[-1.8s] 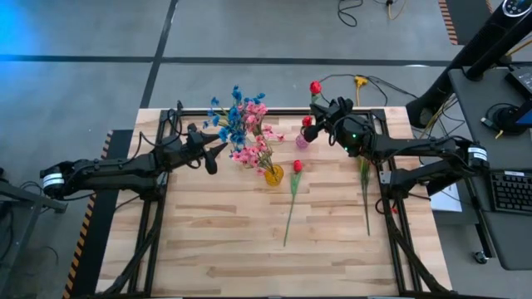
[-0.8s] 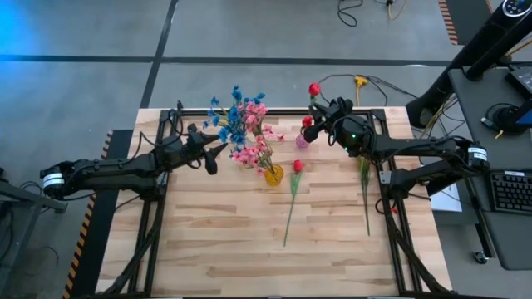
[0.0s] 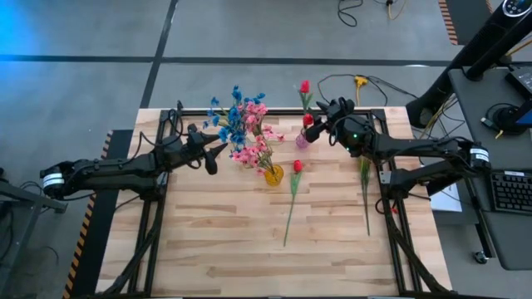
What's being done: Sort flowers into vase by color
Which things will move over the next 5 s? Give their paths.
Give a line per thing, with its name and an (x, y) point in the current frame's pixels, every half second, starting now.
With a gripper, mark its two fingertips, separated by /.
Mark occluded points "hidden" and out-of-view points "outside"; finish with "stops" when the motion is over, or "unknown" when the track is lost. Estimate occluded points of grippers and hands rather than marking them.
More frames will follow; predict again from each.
robot's right gripper: (309, 107)/(315, 102) (318, 112)/(324, 107) (330, 134)/(337, 131) (351, 175)/(358, 173) (355, 186)/(366, 183) (357, 186)/(367, 183) (354, 182)/(364, 180) (359, 177)/(369, 175) (354, 174)/(360, 173) (357, 175)/(358, 175) (355, 170)/(356, 170)

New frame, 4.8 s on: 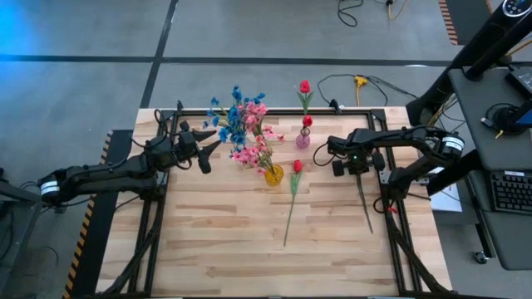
pink blossom stem: (359, 177) (352, 172) (333, 168) (317, 179) (316, 160) (311, 151) (309, 146) (305, 146) (303, 146) stops
robot's right gripper: (357, 173)/(357, 173) (349, 165)/(349, 165) (330, 165)/(330, 165) (312, 185)/(312, 185) (308, 168)/(308, 168) (299, 160)/(299, 160) (296, 156)/(296, 156) (292, 154)/(292, 154) stops

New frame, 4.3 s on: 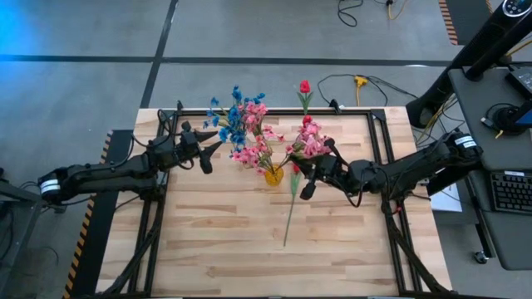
pink blossom stem: (303, 146) (301, 148) (299, 150) (298, 151) (297, 152) (296, 153) (295, 154) (293, 154) (295, 155) (296, 157) (298, 157)
robot's right gripper: (290, 156)/(290, 156) (290, 157)/(290, 157) (288, 158)/(288, 158) (286, 160)/(286, 160) (285, 162)/(285, 162) (283, 164)/(283, 164) (283, 164)/(283, 164) (283, 164)/(283, 164) (284, 163)/(284, 162) (282, 166)/(286, 159) (286, 165)/(291, 156)

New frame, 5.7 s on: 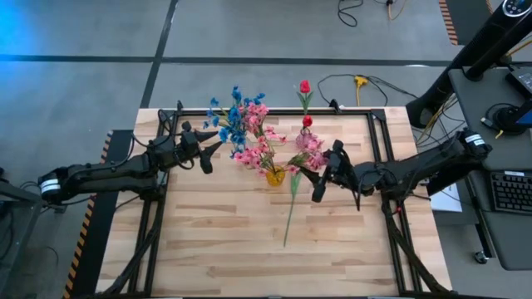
robot's left gripper: (219, 133)/(223, 141) (219, 133)/(223, 141) (219, 133)/(223, 141) (219, 133)/(223, 141) (219, 133)/(223, 141) (218, 133)/(223, 141) (218, 132)/(222, 140) (223, 155)/(225, 163) (223, 186)/(222, 195) (227, 202)/(227, 209) (251, 221)/(254, 228)
robot's right gripper: (297, 165)/(302, 154) (296, 167)/(301, 156) (296, 169)/(303, 154) (304, 167)/(311, 152) (309, 166)/(315, 151) (316, 162)/(322, 147) (325, 155)/(329, 142) (331, 165)/(329, 153) (327, 198)/(327, 187) (343, 202)/(350, 192) (347, 211)/(354, 200)

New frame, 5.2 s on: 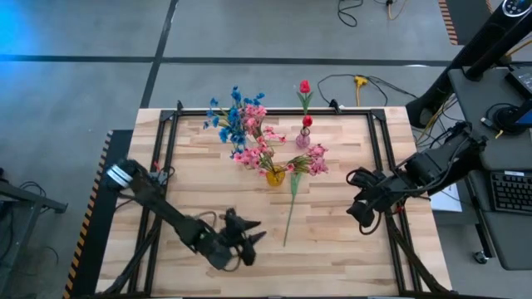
red tulip: (293, 199) (293, 199) (293, 199) (293, 199) (300, 199) (300, 206) (306, 231) (312, 262) (313, 261) (303, 245) (312, 254)
robot's left gripper: (260, 223)/(265, 232) (277, 226)/(283, 234) (288, 221)/(296, 231) (289, 212)/(296, 219) (289, 214)/(290, 214) (288, 221)/(288, 221) (282, 232)/(282, 232) (275, 259)/(275, 259) (275, 259)/(275, 259) (262, 243)/(262, 243) (279, 259)/(279, 259)
robot's right gripper: (348, 212)/(355, 200) (348, 213)/(353, 200) (348, 212)/(353, 199) (347, 212)/(352, 198) (347, 211)/(352, 198) (352, 218)/(356, 204) (350, 227)/(353, 212) (350, 249)/(350, 234) (346, 256)/(344, 239) (325, 251)/(328, 232) (312, 267)/(310, 245)

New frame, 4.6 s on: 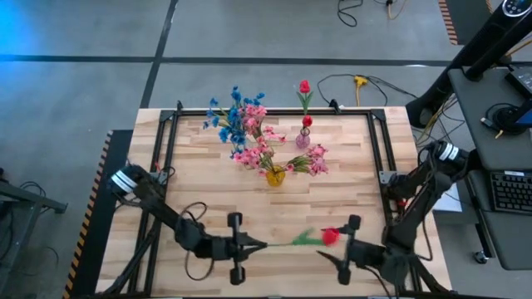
red tulip: (300, 242) (316, 257) (324, 259) (325, 256) (330, 236) (341, 205) (354, 175) (362, 139) (351, 123) (340, 110) (331, 99)
robot's left gripper: (265, 245)/(265, 245) (280, 260)/(280, 260) (285, 259)/(285, 259) (286, 256)/(286, 256) (282, 245)/(285, 257) (278, 259)/(280, 274) (282, 271)/(280, 279) (256, 256)/(256, 257) (246, 231)/(246, 231) (246, 227)/(246, 227) (245, 221)/(245, 221)
robot's right gripper: (318, 250)/(322, 232) (312, 267)/(311, 244) (310, 270)/(307, 252) (309, 262)/(308, 255) (312, 252)/(312, 252) (329, 206)/(329, 206) (344, 177)/(344, 177) (351, 142)/(351, 142) (341, 125)/(341, 125) (330, 108)/(330, 108) (321, 103)/(321, 103)

